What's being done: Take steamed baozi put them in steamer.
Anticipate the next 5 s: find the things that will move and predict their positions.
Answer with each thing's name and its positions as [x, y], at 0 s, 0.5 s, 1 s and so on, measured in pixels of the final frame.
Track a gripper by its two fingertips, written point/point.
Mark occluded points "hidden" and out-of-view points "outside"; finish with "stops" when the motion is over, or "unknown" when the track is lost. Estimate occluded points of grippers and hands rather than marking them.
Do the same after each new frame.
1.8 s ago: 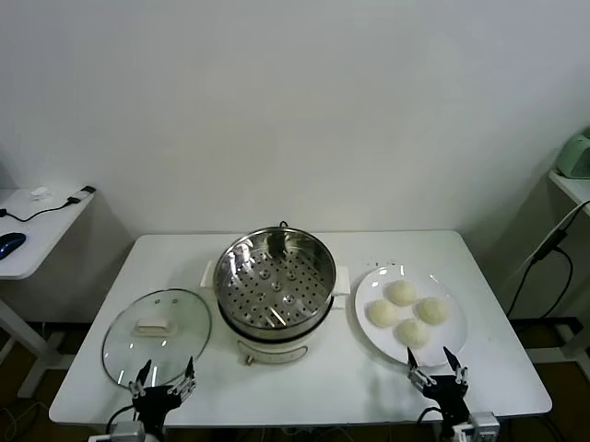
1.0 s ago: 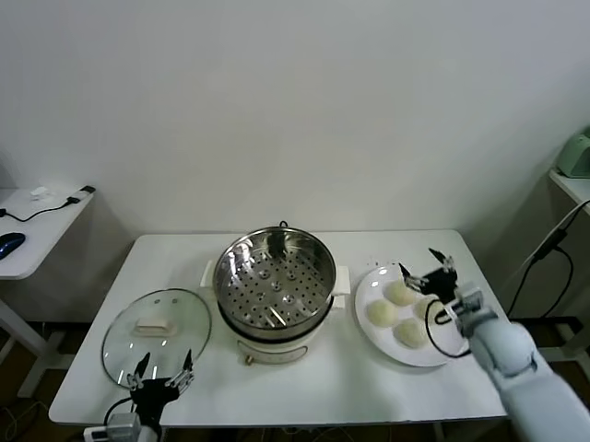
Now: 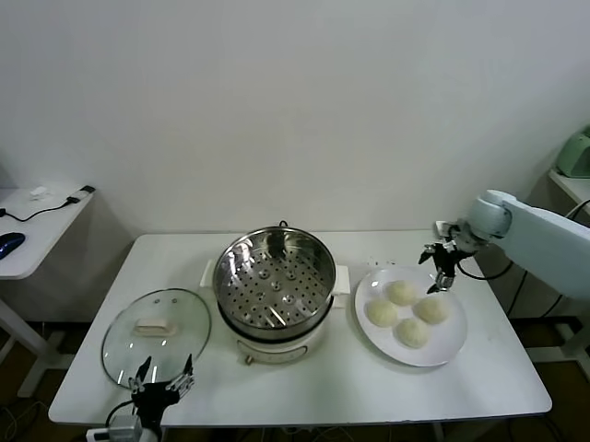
white baozi: [401, 293] [401, 293] [401, 293] [362, 268] [323, 243] [295, 234] [282, 251] [278, 257] stops
robot's left gripper: [149, 355]/[188, 351] [148, 359]/[188, 356] [153, 361]/[192, 358] [155, 360]/[195, 358] [156, 356]/[196, 355] [157, 357]/[197, 356] [160, 357]/[200, 357] [160, 356]/[201, 356] stops
robot's right gripper: [418, 268]/[425, 297] [406, 277]/[411, 305] [402, 282]/[406, 304] [396, 259]/[401, 280] [322, 205]/[339, 226] [278, 241]/[304, 249] [269, 251]/[293, 256] [262, 252]/[294, 259] [299, 213]/[330, 230] [381, 242]/[398, 272] [390, 288]/[398, 319]

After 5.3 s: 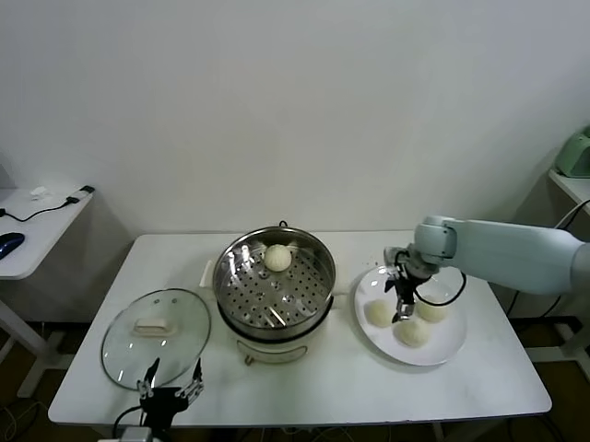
white baozi: [382, 313] [382, 313] [388, 289] [334, 225] [263, 261] [245, 281] stops
white baozi: [413, 332] [413, 332] [413, 332] [413, 332] [413, 332] [413, 332] [413, 332] [413, 332] [413, 332] [411, 324] [409, 315]
robot's right gripper: [387, 294]/[393, 325] [384, 302]/[387, 324] [390, 267]/[395, 286] [318, 218]/[322, 240] [259, 256]/[263, 277] [247, 270]/[249, 291] [249, 256]/[254, 288] [349, 231]/[361, 263] [410, 286]/[422, 319] [414, 312]/[423, 345] [413, 320]/[419, 345]

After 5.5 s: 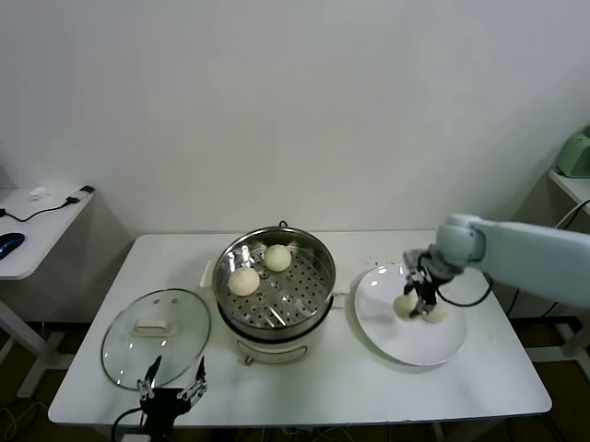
white baozi: [407, 307] [334, 225] [283, 285] [273, 313] stops
white baozi: [432, 309] [432, 309] [432, 309] [432, 309] [432, 309] [432, 309] [432, 309] [432, 309] [424, 305] [385, 284] [345, 263]
robot's right gripper: [403, 287]/[410, 309] [317, 220]/[335, 240] [271, 285]/[297, 293] [262, 313]/[288, 316] [259, 297]/[298, 303] [350, 220]/[379, 244] [430, 258]/[446, 288] [438, 288]/[450, 318] [432, 297]/[440, 323] [429, 286]/[436, 307] [370, 221]/[376, 245]

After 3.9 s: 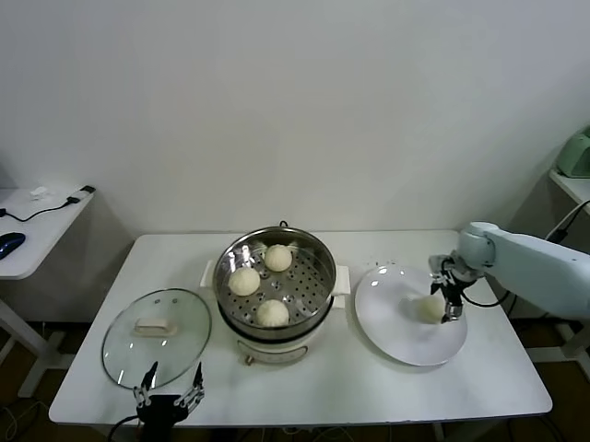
white baozi: [432, 309] [393, 289] [353, 268] [313, 247] [310, 260] [308, 273] [305, 284] stops
robot's left gripper: [156, 359]/[199, 359] [157, 358]/[200, 358] [159, 353]/[203, 354] [161, 348]/[204, 349] [161, 349]/[204, 350] [160, 352]/[203, 352] [159, 347]/[202, 348] [149, 330]/[192, 329] [139, 319]/[183, 319] [116, 312]/[163, 316] [120, 317]/[148, 333]
robot's right gripper: [433, 296]/[443, 324] [431, 294]/[438, 316] [388, 229]/[394, 252] [316, 239]/[321, 265] [311, 266]/[315, 291] [309, 267]/[312, 300] [292, 215]/[288, 248] [352, 165]/[331, 192] [412, 204]/[381, 217] [428, 297]/[396, 301] [436, 321]/[402, 321]

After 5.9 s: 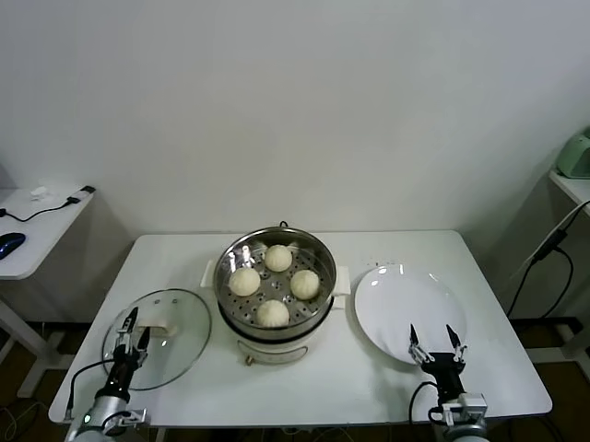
glass lid with white handle: [157, 339] [155, 338] [153, 337] [167, 318] [185, 294] [212, 274] [263, 275] [278, 276] stops
robot's left gripper: [137, 307]/[150, 325] [142, 306]/[150, 319] [146, 313]/[148, 316] [121, 297]/[122, 299] [124, 255]/[125, 257] [199, 241]/[200, 243] [251, 240]/[252, 242] [268, 243]/[269, 245] [270, 246]/[271, 248] [271, 246]/[272, 251] [264, 240]/[270, 261]

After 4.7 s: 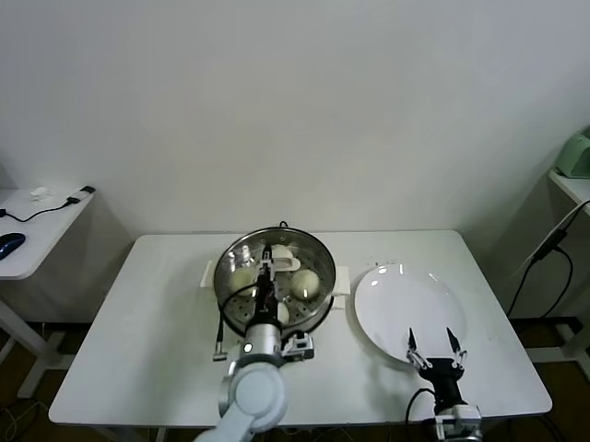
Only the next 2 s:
robot's left gripper: [270, 244]/[272, 255] [257, 233]/[269, 260] [172, 232]/[212, 250] [131, 284]/[172, 288] [125, 311]/[164, 311]
robot's right gripper: [444, 330]/[407, 330] [437, 326]/[400, 327] [432, 319]/[395, 321] stops

